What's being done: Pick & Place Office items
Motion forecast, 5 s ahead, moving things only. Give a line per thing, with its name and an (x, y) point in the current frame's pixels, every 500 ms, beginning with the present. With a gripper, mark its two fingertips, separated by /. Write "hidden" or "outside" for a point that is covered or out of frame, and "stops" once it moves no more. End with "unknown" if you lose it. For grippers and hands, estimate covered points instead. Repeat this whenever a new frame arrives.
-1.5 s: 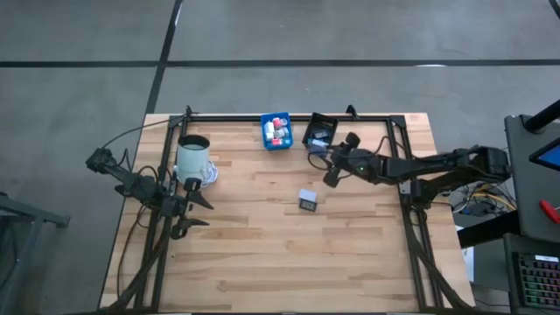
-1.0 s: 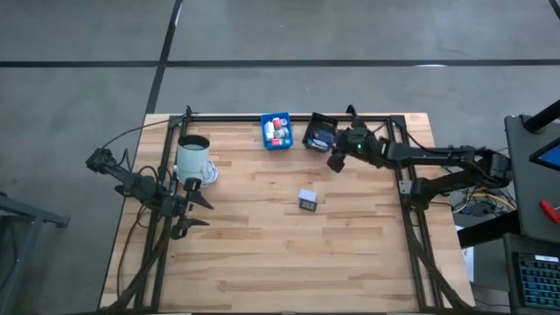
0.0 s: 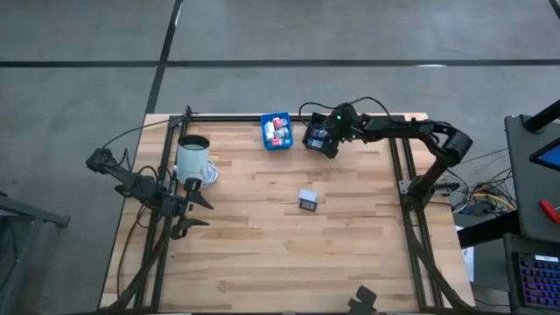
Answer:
robot's right gripper: (321, 140)/(325, 134) (320, 140)/(324, 132) (319, 141)/(325, 132) (317, 137)/(323, 128) (314, 143)/(318, 132) (306, 167)/(310, 154) (310, 188)/(313, 174) (310, 193)/(313, 180) (301, 197)/(304, 185) stops

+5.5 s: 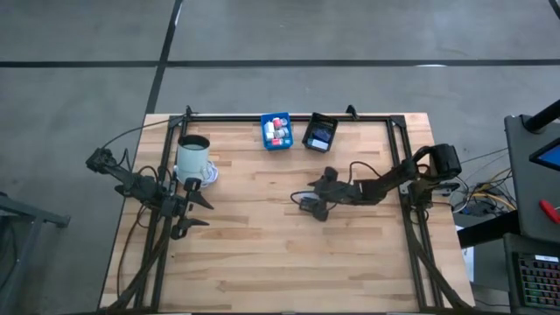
small white staple box: (309, 195) (315, 181) (315, 182) (314, 183) (314, 183) (314, 183) (313, 184) (312, 181) (319, 159) (322, 141) (322, 128)
robot's right gripper: (304, 197)/(308, 185) (309, 183)/(316, 173) (307, 183)/(313, 173) (309, 189)/(314, 178) (309, 188)/(315, 178) (309, 189)/(314, 181) (310, 189)/(313, 182) (308, 186)/(311, 179) (313, 163)/(318, 155) (322, 136)/(327, 129) (320, 133)/(324, 127)

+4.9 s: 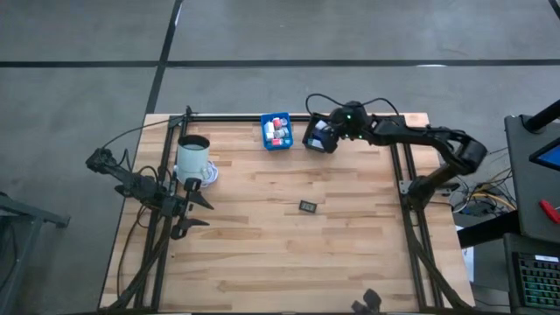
robot's right gripper: (321, 131)/(325, 126) (316, 135)/(320, 130) (317, 135)/(321, 130) (316, 137)/(321, 131) (314, 133)/(319, 127) (309, 137)/(313, 129) (307, 154)/(310, 144) (310, 182)/(312, 171) (315, 198)/(317, 187) (308, 209)/(310, 198) (307, 212)/(308, 201)

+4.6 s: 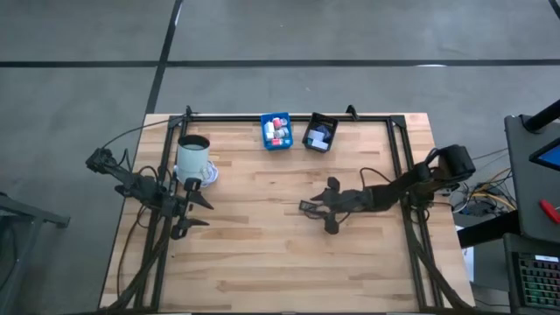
small black staple box: (307, 207) (307, 207) (307, 207) (307, 207) (307, 207) (311, 190) (316, 170) (325, 136) (324, 129) (320, 132) (320, 133)
robot's right gripper: (309, 211)/(310, 200) (307, 212)/(308, 201) (307, 212)/(309, 202) (307, 212)/(309, 202) (307, 211)/(309, 203) (306, 205)/(307, 197) (314, 175)/(318, 167) (323, 143)/(327, 135) (322, 133)/(326, 126) (318, 137)/(322, 132) (320, 138)/(323, 133)

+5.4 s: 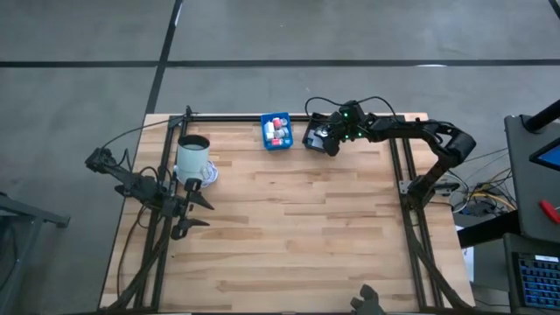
robot's right gripper: (321, 139)/(324, 134) (320, 140)/(324, 133) (318, 141)/(324, 132) (318, 140)/(324, 132) (317, 137)/(321, 128) (315, 137)/(320, 126) (309, 153)/(312, 139) (304, 176)/(307, 160) (320, 184)/(322, 167) (341, 185)/(343, 170) (346, 185)/(348, 169)

